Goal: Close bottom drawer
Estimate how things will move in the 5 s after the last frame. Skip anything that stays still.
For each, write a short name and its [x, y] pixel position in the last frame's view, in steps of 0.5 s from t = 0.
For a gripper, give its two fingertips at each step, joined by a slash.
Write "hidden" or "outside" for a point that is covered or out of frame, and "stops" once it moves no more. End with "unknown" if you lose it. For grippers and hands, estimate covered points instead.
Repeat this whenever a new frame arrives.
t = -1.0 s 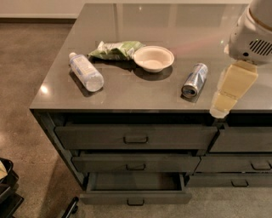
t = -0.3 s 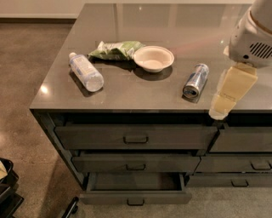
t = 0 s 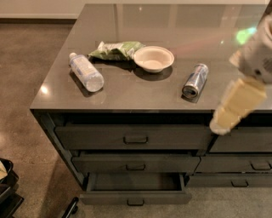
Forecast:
robot gripper with yellow fingers: [217, 131]/[231, 60] [203, 168]/[234, 92] [170, 194]/[201, 129] [153, 211]/[178, 164] [148, 208]/[164, 182] [154, 201]/[159, 192] [158, 198]/[159, 196] [158, 196]/[159, 194] [155, 200]/[156, 198] [158, 202]/[159, 199] [163, 204]/[164, 201]

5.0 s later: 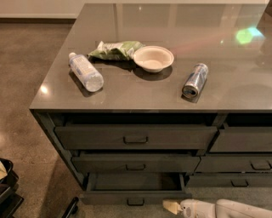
dark gray drawer with black handle: [136, 189] [136, 189] [136, 189] [136, 185] [136, 181] [136, 179] stops
robot gripper with yellow fingers: [163, 204]/[164, 201] [165, 209]/[166, 207] [162, 212]/[163, 209] [158, 204]/[159, 201] [154, 196]/[155, 193] [151, 190]/[152, 187] [150, 186]/[152, 184] [152, 186]/[153, 183] [159, 192]/[160, 189] [156, 192]/[160, 190] [153, 192]/[163, 189]

